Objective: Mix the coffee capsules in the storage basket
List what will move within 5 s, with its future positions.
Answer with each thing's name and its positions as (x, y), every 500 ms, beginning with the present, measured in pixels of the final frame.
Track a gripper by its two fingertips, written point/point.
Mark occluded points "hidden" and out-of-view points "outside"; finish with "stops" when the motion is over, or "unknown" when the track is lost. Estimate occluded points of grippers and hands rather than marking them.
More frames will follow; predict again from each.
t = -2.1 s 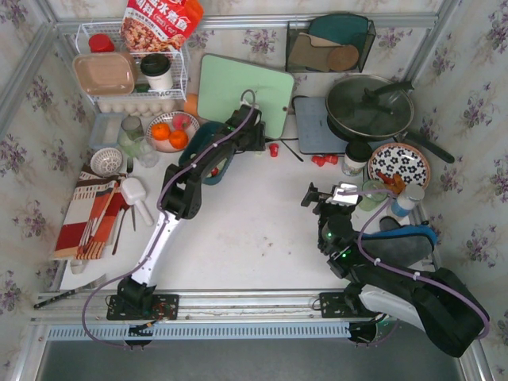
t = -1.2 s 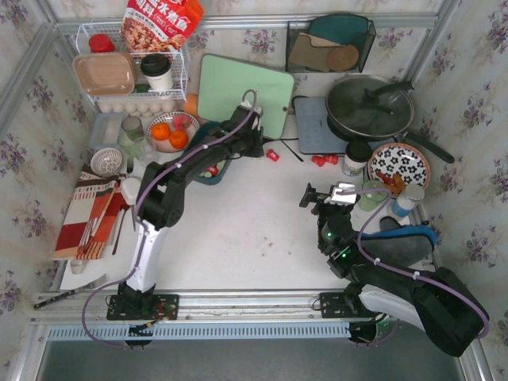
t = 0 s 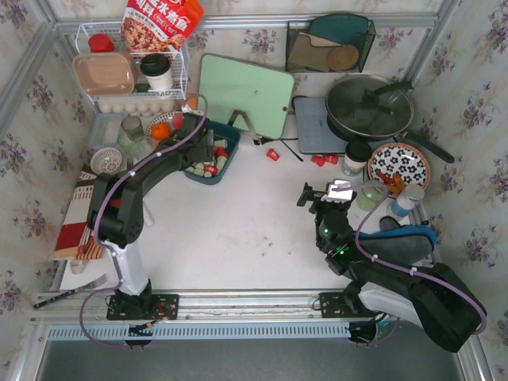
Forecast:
robot's left gripper: (191, 156)/(209, 156) (175, 172)/(194, 170) (169, 204)/(195, 203) (172, 203)/(198, 200) stops
robot's right gripper: (307, 182)/(336, 186) (304, 184)/(333, 186) (297, 184)/(326, 185) (279, 172)/(307, 171) (263, 157)/(284, 152) (265, 151)/(283, 146) (263, 157)/(273, 153) (263, 158)/(271, 155) (254, 151)/(262, 148) (211, 147)/(219, 143) (190, 149)/(198, 145)

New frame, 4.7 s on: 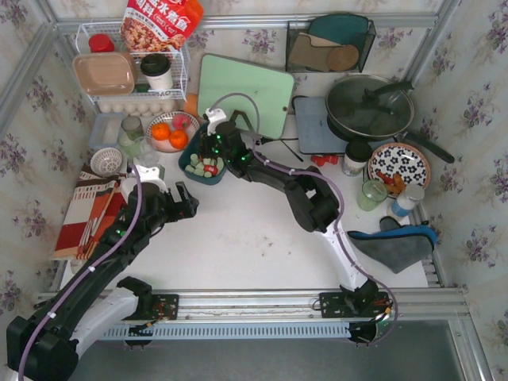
robot's right gripper: (195, 145)/(203, 141) (194, 149)/(202, 145) (200, 146)/(215, 137) (224, 143)/(241, 132) (272, 148)/(292, 147) (301, 152)/(320, 155) (305, 153)/(321, 157) (303, 150)/(320, 155) (301, 149)/(318, 153) (302, 159)/(323, 152) (306, 162)/(321, 151)

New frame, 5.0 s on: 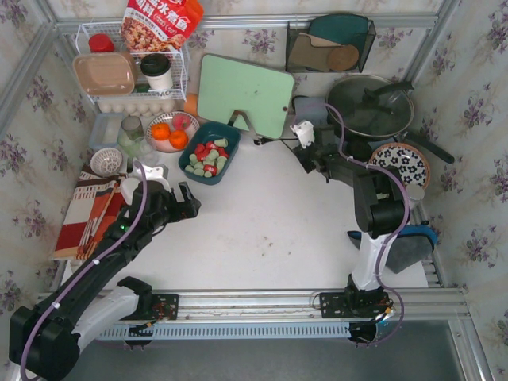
robot's right gripper: (306, 163)/(321, 152) (310, 167)/(321, 159) (312, 170)/(317, 165) (268, 161)/(273, 155) (210, 156)/(215, 150) (210, 151)/(224, 139) (221, 149)/(235, 137) (252, 143)/(268, 135) (284, 144)/(303, 141) (301, 144)/(320, 145) (314, 148)/(332, 148)

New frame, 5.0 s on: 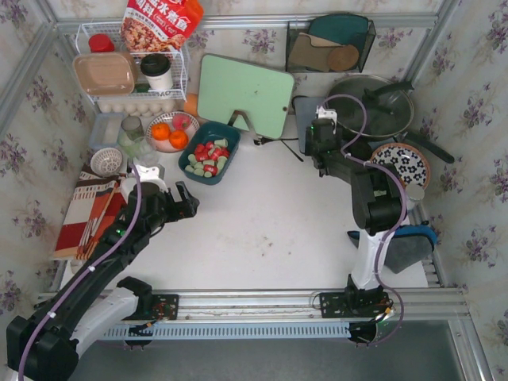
robot's right gripper: (314, 148)/(333, 148) (323, 161)/(342, 159) (322, 158)/(341, 155) (317, 164)/(334, 161) (303, 169)/(318, 161) (308, 156)/(325, 152) (310, 162)/(324, 159) (315, 165)/(325, 164) (283, 150)/(293, 146) (209, 150)/(217, 145) (218, 147)/(226, 143)

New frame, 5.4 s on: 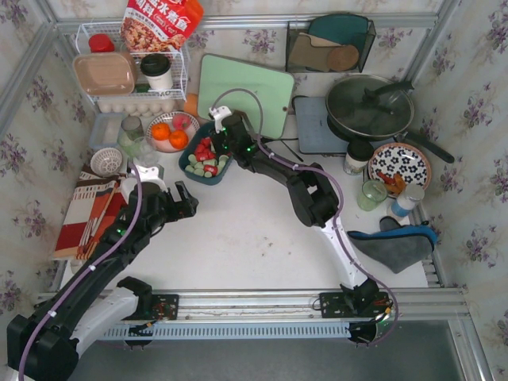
robot's left gripper: (172, 205)/(197, 201) (172, 205)/(197, 200) (171, 205)/(196, 201) (172, 207)/(197, 203) (170, 208)/(195, 204) (164, 203)/(190, 199) (145, 188)/(174, 181) (131, 204)/(158, 200) (132, 189)/(159, 186) stops
robot's right gripper: (213, 143)/(223, 137) (220, 150)/(236, 142) (265, 164)/(292, 154) (340, 196)/(369, 199) (343, 188)/(371, 193) (338, 178)/(364, 181) (334, 175)/(361, 178) (328, 176)/(354, 175) stops

